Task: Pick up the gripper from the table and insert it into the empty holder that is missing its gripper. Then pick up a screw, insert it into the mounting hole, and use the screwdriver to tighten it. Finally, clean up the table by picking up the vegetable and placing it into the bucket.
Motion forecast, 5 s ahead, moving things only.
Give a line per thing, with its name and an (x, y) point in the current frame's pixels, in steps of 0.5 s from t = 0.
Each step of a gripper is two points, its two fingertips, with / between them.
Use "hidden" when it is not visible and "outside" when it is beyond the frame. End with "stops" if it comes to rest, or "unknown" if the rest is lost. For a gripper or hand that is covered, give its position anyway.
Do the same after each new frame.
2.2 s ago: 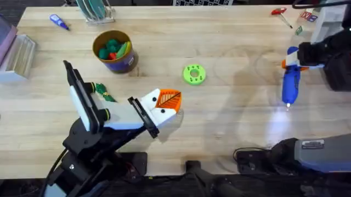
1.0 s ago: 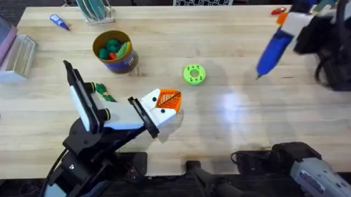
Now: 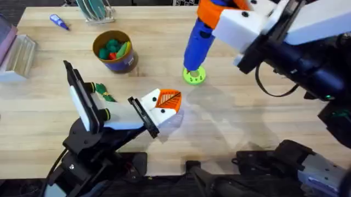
blue electric screwdriver: (205, 27) (172, 35) (161, 40) (157, 43) (155, 44) (155, 44) (154, 45) (153, 44) (171, 32) (200, 19) hidden
robot's right gripper: outside (163, 6)/(163, 6) (146, 24)/(146, 24) (143, 28)/(143, 28) (143, 29)/(143, 29) (143, 29)/(143, 29) (141, 30)/(141, 30) (140, 29)/(140, 29) outside (217, 7)/(217, 7) (225, 40)/(225, 40)

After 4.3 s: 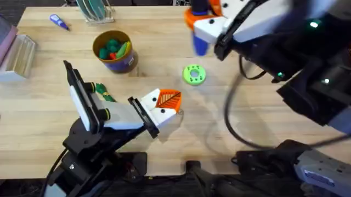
blue electric screwdriver: (200, 19) hidden hidden hidden hidden (228, 53) stops
robot's left gripper: (182, 94)/(182, 94) (182, 94)/(182, 94) (182, 94)/(182, 94) (182, 94)/(182, 94) (182, 94)/(182, 94) (182, 94)/(182, 94) (174, 85)/(190, 104) (168, 77)/(191, 100) (136, 72)/(166, 79) (144, 73)/(173, 76) (117, 103)/(140, 88)
robot's right gripper: (194, 4)/(194, 4) (223, 26)/(223, 26) (223, 51)/(223, 51) (218, 59)/(221, 48) (215, 63)/(222, 41) (213, 71)/(227, 54) (223, 69)/(246, 54) (226, 68)/(251, 55) (226, 68)/(251, 57) stops

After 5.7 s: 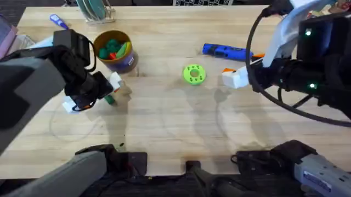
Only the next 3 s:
green toy vegetable bundle: (105, 93) (104, 94) (103, 94) (100, 90) (106, 56) (109, 43) (108, 46)
robot's left gripper: (93, 106)/(115, 90) (92, 103)/(113, 87) (106, 93)/(106, 93) (96, 84)/(96, 84) (102, 41)/(102, 41) (106, 42)/(111, 39) (96, 40)/(121, 31)

